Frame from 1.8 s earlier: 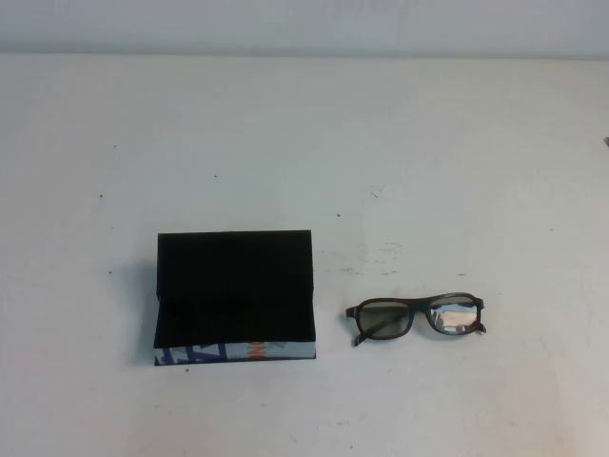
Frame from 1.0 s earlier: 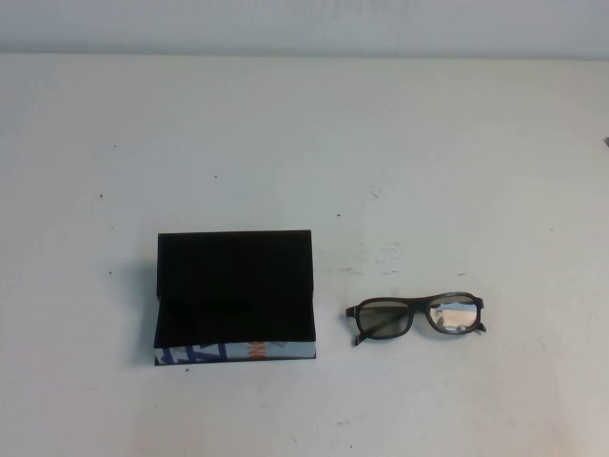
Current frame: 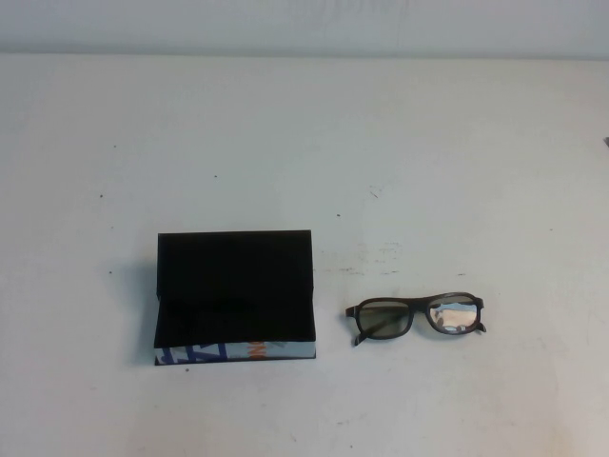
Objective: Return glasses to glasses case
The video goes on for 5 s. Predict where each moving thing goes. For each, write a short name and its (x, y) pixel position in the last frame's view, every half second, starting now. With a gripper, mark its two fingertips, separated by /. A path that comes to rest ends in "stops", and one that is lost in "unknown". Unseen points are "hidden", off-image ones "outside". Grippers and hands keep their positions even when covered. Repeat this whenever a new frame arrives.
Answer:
black-framed glasses: (416, 317) (416, 317) (416, 317) (416, 317) (416, 317) (416, 317) (416, 318) (419, 323) (419, 325) (424, 328) (430, 332)
robot's right gripper: outside outside outside (550, 350)/(550, 350) (461, 347)/(461, 347) (433, 334)/(428, 296) (421, 326)/(413, 285) (427, 328)/(419, 289) (432, 337)/(424, 306) (434, 339)/(429, 318) (436, 341)/(434, 335)

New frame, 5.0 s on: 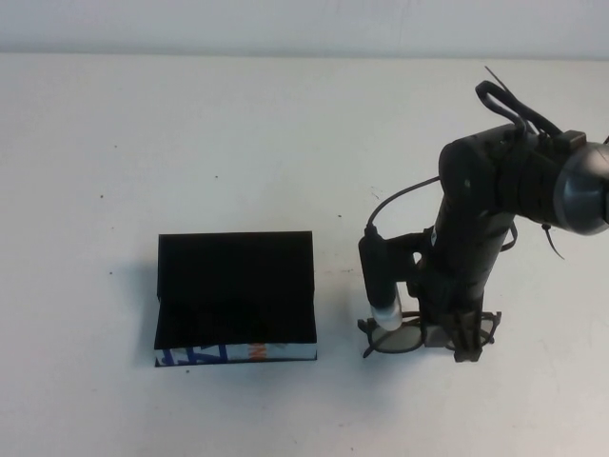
black-framed glasses: (430, 332) (336, 329) (242, 327) (243, 324) (244, 321) (245, 318) (244, 325) (243, 331) (243, 334) (241, 328) (241, 328)
black glasses case: (235, 297) (236, 300) (237, 303) (238, 304) (239, 306) (241, 308) (241, 308) (241, 308) (240, 310) (238, 303) (238, 303)
robot's right gripper: (436, 341)/(434, 335) (341, 304)/(339, 297) (238, 332)/(237, 325) (241, 342)/(240, 335) (231, 323)/(231, 316) (241, 321)/(241, 314) (242, 331)/(242, 325) (243, 336)/(243, 328) (242, 334)/(242, 299) (256, 247)/(259, 233) (265, 233)/(265, 233)

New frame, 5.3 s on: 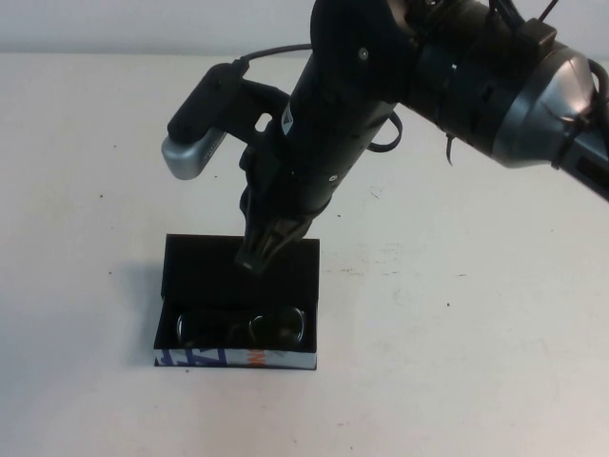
robot's left gripper: outside outside (164, 392)/(164, 392) (241, 386)/(241, 386) (251, 374)/(251, 374) stops
robot's right gripper: (256, 238)/(256, 238) (261, 239)/(261, 239) (279, 230)/(279, 230) (290, 214)/(290, 213) (273, 203)/(273, 203) (258, 190)/(258, 190) (250, 219)/(250, 219) (247, 242)/(247, 242) (241, 227)/(241, 226) (252, 234)/(252, 234) (265, 248)/(265, 248)

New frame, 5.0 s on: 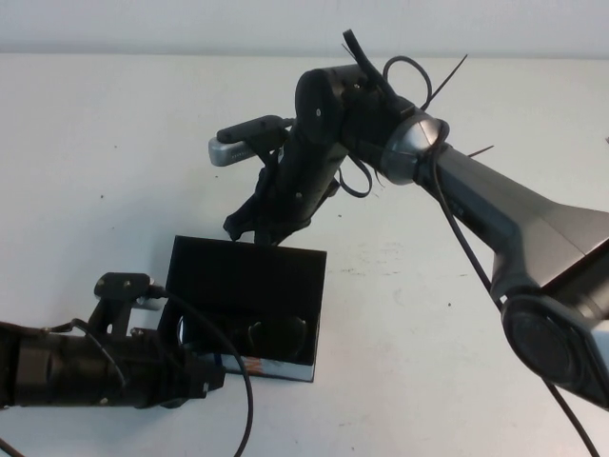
black glasses case: (241, 309) (235, 324) (231, 335) (235, 333) (242, 328) stops
robot's left gripper: (254, 375)/(254, 375) (254, 375)/(254, 375) (254, 378)/(254, 378) (253, 390)/(253, 390) (231, 343)/(231, 343) outside outside outside stops
robot's right gripper: (265, 248)/(265, 248) (241, 264)/(241, 264) (245, 322)/(245, 322) (260, 338)/(260, 338) (259, 293)/(259, 293) (321, 231)/(321, 231) (567, 405)/(567, 405) outside (591, 450)/(591, 450) outside outside

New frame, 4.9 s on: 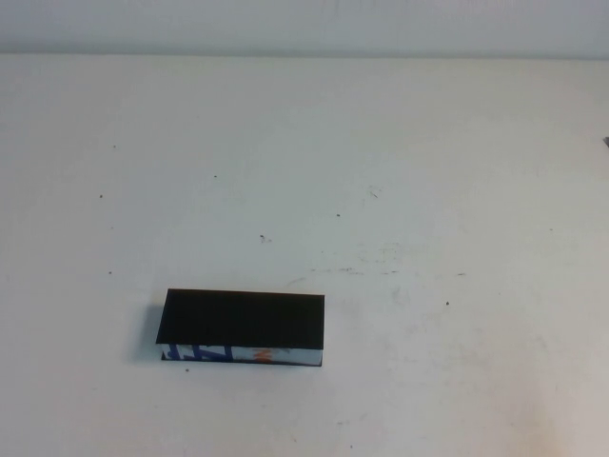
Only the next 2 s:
robot's left gripper: outside outside outside outside (0, 419)/(0, 419)

